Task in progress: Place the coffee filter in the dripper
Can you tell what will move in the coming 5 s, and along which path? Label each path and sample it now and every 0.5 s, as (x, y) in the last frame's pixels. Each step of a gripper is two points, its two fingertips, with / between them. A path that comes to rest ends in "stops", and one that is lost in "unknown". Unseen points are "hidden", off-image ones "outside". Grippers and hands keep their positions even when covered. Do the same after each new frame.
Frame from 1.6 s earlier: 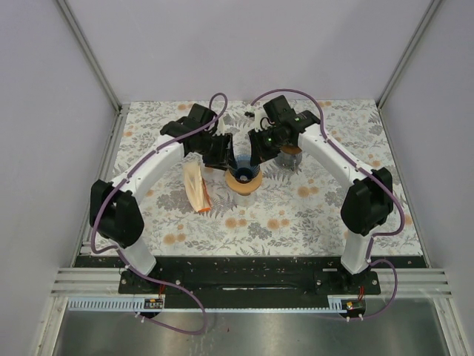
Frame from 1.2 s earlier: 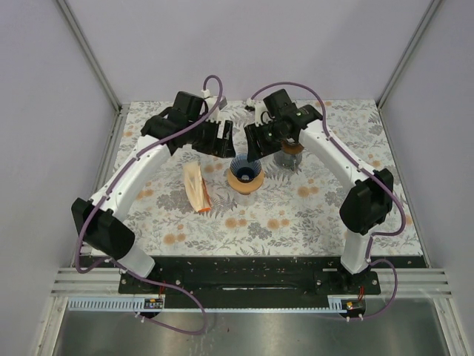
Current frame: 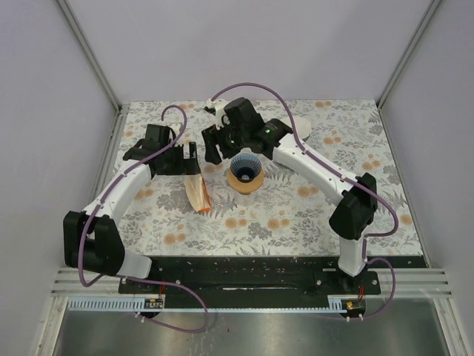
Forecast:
robot's left gripper: (176, 172)/(199, 171) (184, 172)/(195, 172) (182, 172)/(191, 171) (179, 177)/(179, 177) stops
robot's right gripper: (206, 159)/(220, 150) (204, 162)/(217, 154) (204, 171)/(210, 166) (201, 176)/(208, 172) (197, 179)/(205, 174) (190, 183)/(194, 179) (182, 185)/(189, 178) (184, 184)/(189, 179) (180, 186)/(186, 180) (183, 182)/(183, 182) (187, 183)/(187, 183)

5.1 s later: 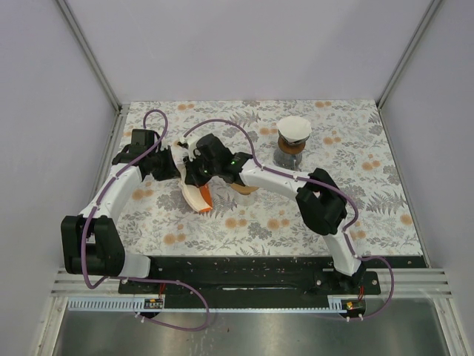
robot's right gripper: (187, 182)/(187, 182) (186, 181)/(186, 181) (190, 184)/(190, 184) (195, 178)/(195, 178) (195, 177)/(195, 177) (194, 179)/(194, 179) (189, 181)/(191, 180) (183, 181)/(186, 178) stops

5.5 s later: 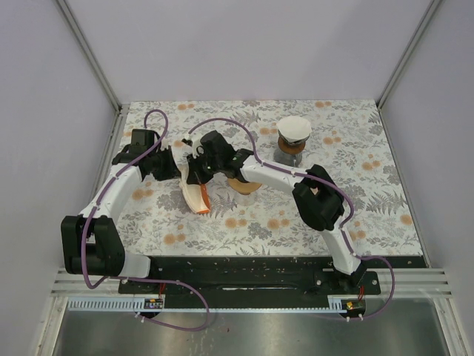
robot's left gripper: (181, 175)/(181, 175) (181, 175)/(181, 175) (181, 177)/(181, 177) (181, 177)/(181, 177) (180, 176)/(182, 176) (177, 175)/(185, 173) (179, 167)/(192, 166) (187, 174)/(194, 172) (191, 175)/(191, 175) stops

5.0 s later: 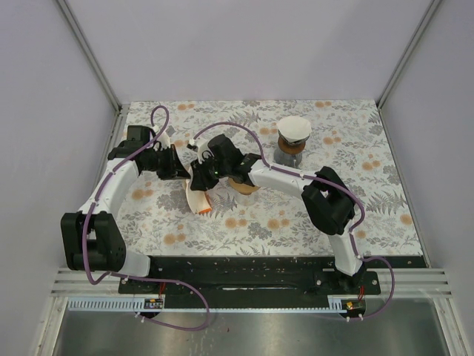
coffee filter pack with orange edge: (197, 190) (192, 189) (188, 187) stops

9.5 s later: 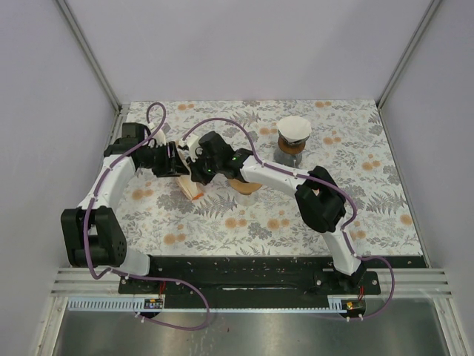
robot's left gripper: (181, 174)/(189, 172) (186, 173)/(189, 172) (188, 173)/(189, 173) (186, 174)/(189, 174) (187, 175)/(190, 174) (189, 174)/(191, 174) (192, 175)/(192, 174) (192, 175)/(192, 175) (188, 174)/(188, 174) (184, 174)/(184, 174) (181, 175)/(181, 175)

